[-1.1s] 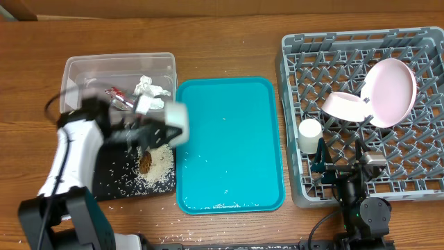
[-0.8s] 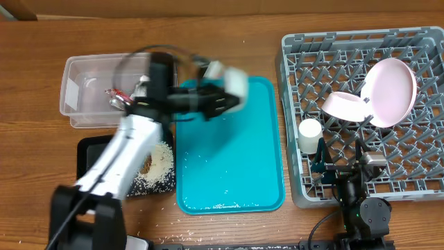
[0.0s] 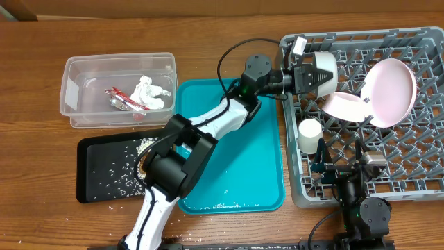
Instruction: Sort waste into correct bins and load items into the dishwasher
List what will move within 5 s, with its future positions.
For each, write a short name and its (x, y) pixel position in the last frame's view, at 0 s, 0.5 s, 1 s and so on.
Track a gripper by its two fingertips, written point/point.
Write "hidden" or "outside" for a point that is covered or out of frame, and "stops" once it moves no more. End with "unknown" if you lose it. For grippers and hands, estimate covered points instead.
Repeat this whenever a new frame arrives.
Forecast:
white bowl: (325, 74) (325, 72) (326, 71) (318, 76) (307, 79) (302, 79) stops
robot's left gripper: (332, 75)/(332, 75) (330, 74)/(331, 74) (330, 67)/(331, 67) (328, 70)/(330, 70) (295, 65)/(306, 56) (256, 96)/(277, 81) (179, 114)/(220, 117) (150, 133)/(195, 138) (103, 120)/(152, 125) (107, 140)/(151, 143) (125, 144)/(161, 145)

